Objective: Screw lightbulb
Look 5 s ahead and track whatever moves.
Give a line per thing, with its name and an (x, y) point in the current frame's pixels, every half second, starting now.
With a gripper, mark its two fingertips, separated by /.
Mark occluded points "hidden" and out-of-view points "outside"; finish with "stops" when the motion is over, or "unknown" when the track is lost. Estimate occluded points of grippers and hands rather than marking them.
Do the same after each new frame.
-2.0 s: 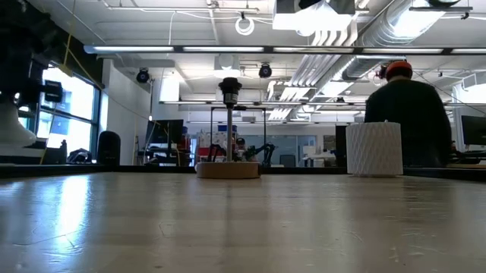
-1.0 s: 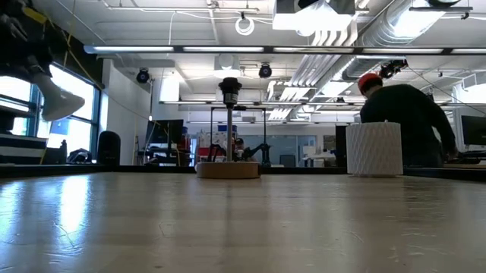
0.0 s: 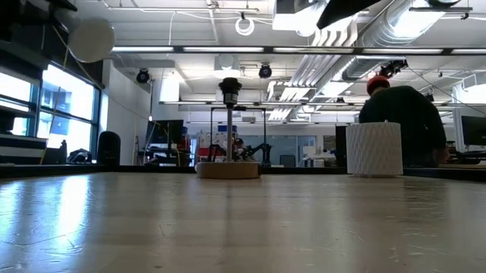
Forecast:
white lightbulb: (87, 36) (79, 5) (80, 24) (102, 48) (117, 64) (135, 72) (153, 77) (159, 104) (169, 126) (177, 142) (174, 150)
robot's left gripper: (72, 26)/(77, 15) outside (65, 5)/outside (84, 22)/(89, 14) (99, 47)/(103, 39) (119, 57)/(121, 47) (137, 66)/(139, 56) (150, 70)/(151, 60) (162, 100)/(163, 92) (185, 118)/(188, 112) (181, 126)/(187, 117)
robot's right gripper: (318, 28)/(318, 28) (330, 31)/(330, 31) (330, 30)/(330, 30) (329, 31)/(329, 31) (327, 32)/(327, 32) (322, 40)/(322, 40) (324, 45)/(324, 45) (332, 54)/(332, 54) (325, 58)/(325, 58) (311, 68)/(311, 68) (314, 75)/(314, 75)

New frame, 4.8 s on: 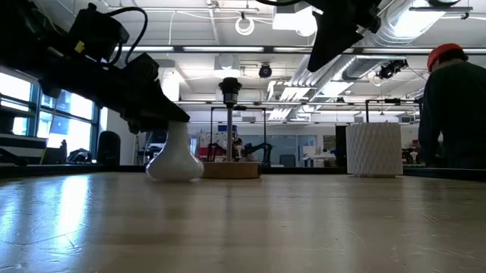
robot's left gripper: (185, 126)/(189, 119) (177, 109)/(182, 96) (152, 75)/(152, 56) (127, 52)/(120, 34) (124, 50)/(118, 33) (121, 53)/(114, 35) (121, 53)/(114, 34) (127, 48)/(121, 30) (127, 51)/(121, 36) (133, 57)/(123, 40) (135, 81)/(133, 68)
robot's right gripper: (310, 70)/(310, 70) (320, 72)/(320, 72) (312, 49)/(312, 49) (338, 59)/(338, 59) (362, 38)/(362, 38) (400, 12)/(400, 12) (404, 45)/(404, 45) (400, 52)/(400, 52) stops

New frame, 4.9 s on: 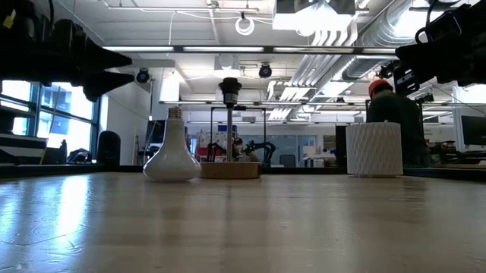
robot's left gripper: (135, 77)/(132, 62) (135, 83)/(133, 70) (135, 79)/(131, 64) (128, 66)/(113, 46) (125, 62)/(106, 41) (128, 64)/(112, 45) (132, 73)/(127, 62) (132, 72)/(126, 62) (132, 72)/(126, 62) (126, 74)/(108, 58) (126, 74)/(108, 58)
robot's right gripper: (397, 53)/(397, 53) (397, 53)/(397, 53) (399, 52)/(399, 52) (465, 16)/(465, 16) outside outside (392, 60)/(392, 60) stops

